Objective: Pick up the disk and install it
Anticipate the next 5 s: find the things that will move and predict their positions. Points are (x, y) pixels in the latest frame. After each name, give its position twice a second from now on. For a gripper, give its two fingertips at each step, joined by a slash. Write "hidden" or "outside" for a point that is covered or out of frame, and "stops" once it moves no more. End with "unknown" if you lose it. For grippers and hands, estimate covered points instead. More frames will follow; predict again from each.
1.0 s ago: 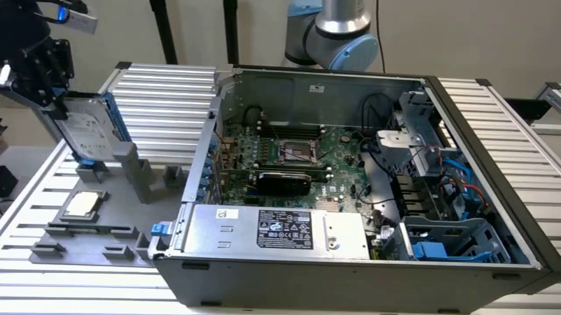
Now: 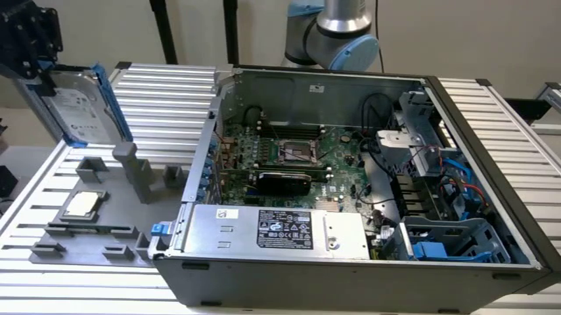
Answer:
hard disk in blue caddy: (83, 107) (92, 99) (101, 92) (110, 85) (119, 77) (131, 72) (144, 69) (155, 68) (167, 68) (180, 71) (194, 74)
gripper: (58, 93)/(58, 93) (60, 81)/(60, 81) (68, 71)/(68, 71) (79, 64)/(79, 64) (91, 59)/(91, 59) (103, 54)/(103, 54) (115, 50)/(115, 50) (128, 47)/(128, 47) (139, 47)/(139, 47) (151, 49)/(151, 49) (167, 52)/(167, 52)

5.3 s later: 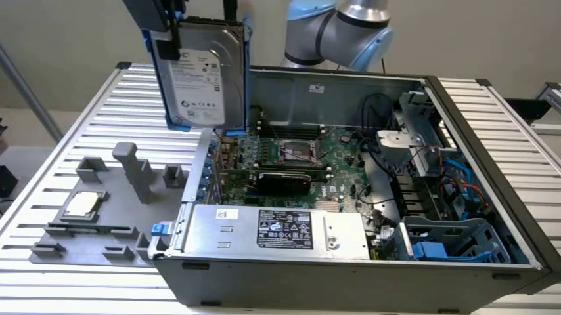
hard disk in blue caddy: (202, 76) (215, 82) (228, 87) (241, 92) (254, 98) (273, 102) (294, 107) (316, 111) (337, 116) (359, 122) (379, 128)
gripper: (176, 54)/(176, 54) (188, 59)/(188, 59) (197, 64)/(197, 64) (208, 70)/(208, 70) (225, 76)/(225, 76) (245, 80)/(245, 80) (266, 84)/(266, 84) (288, 89)/(288, 89) (309, 93)/(309, 93) (331, 97)/(331, 97) (353, 102)/(353, 102)

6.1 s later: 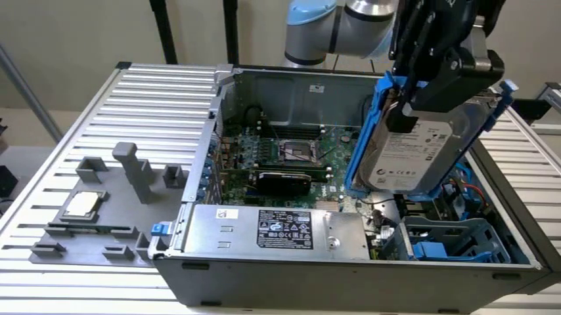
hard disk in blue caddy: (421, 144) (440, 153) (460, 162) (480, 171) (493, 176) (503, 179) (503, 179) (503, 179) (500, 184) (496, 188) (492, 193)
gripper: (395, 120)/(395, 120) (413, 129)/(413, 129) (432, 140)/(432, 140) (458, 148)/(458, 148) (482, 153)/(482, 153) (493, 154)/(493, 154) (493, 154)/(493, 154) (493, 154)/(493, 154) (490, 157)/(490, 157) (485, 163)/(485, 163) (481, 167)/(481, 167)

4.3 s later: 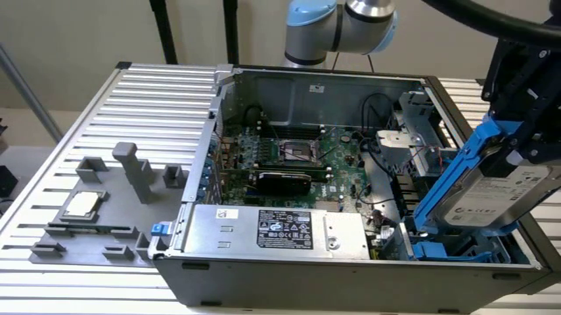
hard disk in blue caddy: (498, 186) (494, 191) (490, 195) (487, 198) (483, 201) (480, 205) (476, 208) (472, 212) (468, 215) (465, 219) (462, 222)
gripper: (487, 160)/(487, 160) (483, 165)/(483, 165) (479, 170)/(479, 170) (477, 173)/(477, 173) (474, 176)/(474, 176) (470, 180)/(470, 180) (466, 185)/(466, 185) (461, 190)/(461, 190) (456, 194)/(456, 194) (452, 198)/(452, 198) (448, 203)/(448, 203)

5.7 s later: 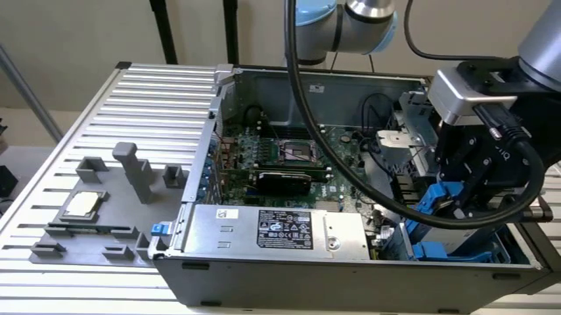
hard disk in blue caddy: (459, 227) (457, 231) (454, 234) (452, 237) (450, 238) (447, 244) (444, 248) stops
gripper: (443, 208)/(443, 208) (439, 213)/(439, 213) (436, 216)/(436, 216) (433, 220)/(433, 220) (430, 222)/(430, 222) (430, 222)/(430, 222) (421, 189)/(453, 250) (420, 189)/(453, 250) (421, 189)/(453, 250) (421, 189)/(453, 250) (424, 184)/(457, 246)

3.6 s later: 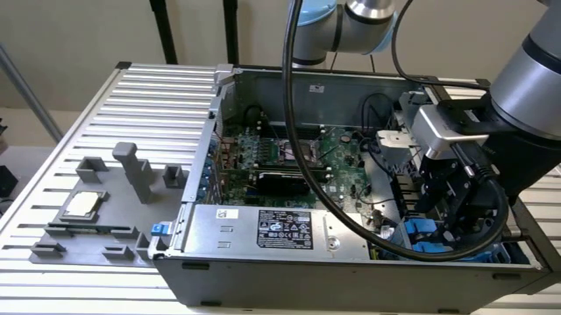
gripper: (421, 189)/(453, 250) (421, 189)/(453, 250) (421, 189)/(453, 250) (426, 182)/(460, 244) (448, 210)/(448, 210) (465, 207)/(465, 207) (480, 205)/(480, 205) (494, 203)/(494, 203) (494, 203)/(494, 203) (487, 203)/(487, 203) (476, 202)/(476, 202)

